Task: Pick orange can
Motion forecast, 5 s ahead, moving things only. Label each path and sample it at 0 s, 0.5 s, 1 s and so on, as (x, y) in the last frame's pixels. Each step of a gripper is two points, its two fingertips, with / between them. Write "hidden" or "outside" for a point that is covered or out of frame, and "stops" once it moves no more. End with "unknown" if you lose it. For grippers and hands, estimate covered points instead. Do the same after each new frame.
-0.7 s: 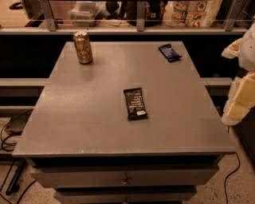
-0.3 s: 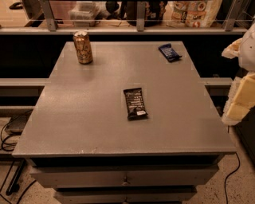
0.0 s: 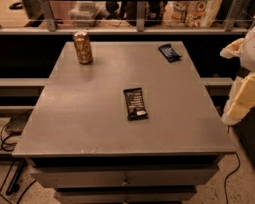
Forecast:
robot gripper: (227, 120)/(222, 54) (210, 116)/(208, 54) (186, 105)/(191, 46) (184, 104)/(188, 46) (171, 100)/(178, 45) (152, 93)/(164, 43) (131, 87)/(147, 41) (120, 81)/(136, 39) (108, 76)/(126, 37) (101, 73)/(119, 34) (94, 71)/(114, 34)

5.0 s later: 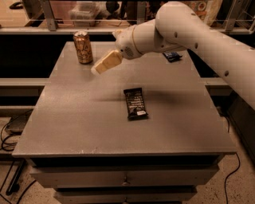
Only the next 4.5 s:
orange can: (83, 47) (83, 47) (83, 47) (83, 47) (83, 47) (83, 47) (83, 47) (81, 48) (78, 43) (77, 38)
robot gripper: (94, 71)/(114, 34) (90, 69)/(111, 34) (86, 66)/(108, 35) (83, 66)/(106, 35) (79, 65)/(101, 35) (76, 64)/(98, 35) (71, 60)/(92, 34) (68, 52)/(84, 33) (66, 42)/(78, 29) (64, 37)/(76, 23)

